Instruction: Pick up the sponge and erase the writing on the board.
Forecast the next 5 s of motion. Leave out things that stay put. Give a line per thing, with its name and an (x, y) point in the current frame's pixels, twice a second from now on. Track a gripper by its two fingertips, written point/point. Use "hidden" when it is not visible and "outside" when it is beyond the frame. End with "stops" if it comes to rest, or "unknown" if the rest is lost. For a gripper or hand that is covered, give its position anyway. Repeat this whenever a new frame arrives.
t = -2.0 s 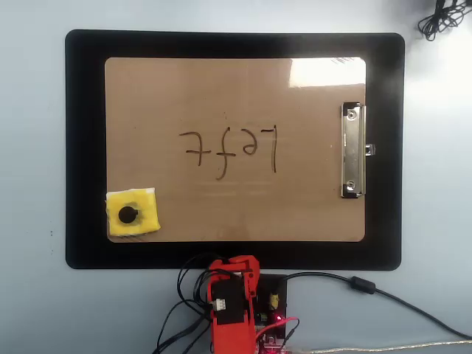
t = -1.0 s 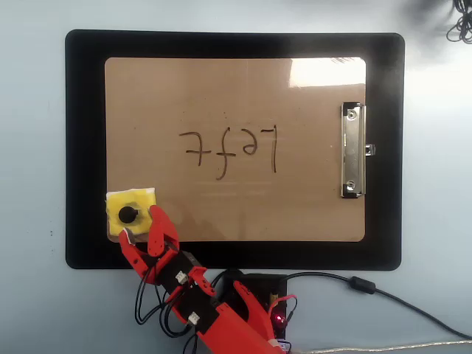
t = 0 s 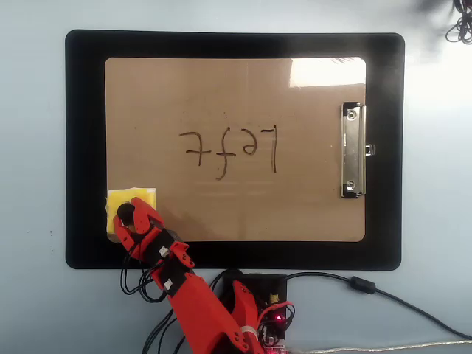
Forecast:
yellow sponge with black knob: (131, 212) (184, 191) (258, 177) (281, 149) (277, 173) (271, 168) (266, 154) (255, 169) (246, 161) (246, 122) (236, 128)
red robot gripper: (117, 216)/(135, 198) (168, 190)/(192, 181) (245, 171)/(269, 173) (270, 142)/(293, 147) (267, 163)/(289, 170) (262, 159)/(283, 165) (257, 144)/(278, 149) (246, 159)/(268, 163) (236, 153)/(257, 156) (237, 114)/(258, 115) (225, 119)/(248, 119)

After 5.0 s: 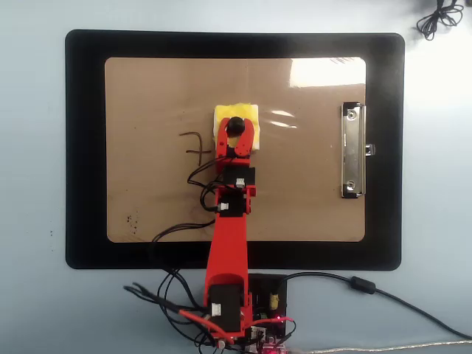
yellow sponge with black knob: (236, 128) (223, 179) (214, 174) (205, 168) (199, 166) (205, 178) (211, 189) (200, 167) (174, 162) (138, 203) (137, 214)
red robot gripper: (225, 119)/(248, 119) (211, 173)/(233, 173) (201, 169)/(223, 166) (191, 164)/(214, 160) (184, 162)/(207, 157) (191, 173)/(214, 169) (198, 184)/(220, 180) (186, 162)/(209, 158) (158, 160)/(180, 152) (121, 207)/(139, 191) (101, 221)/(129, 197)

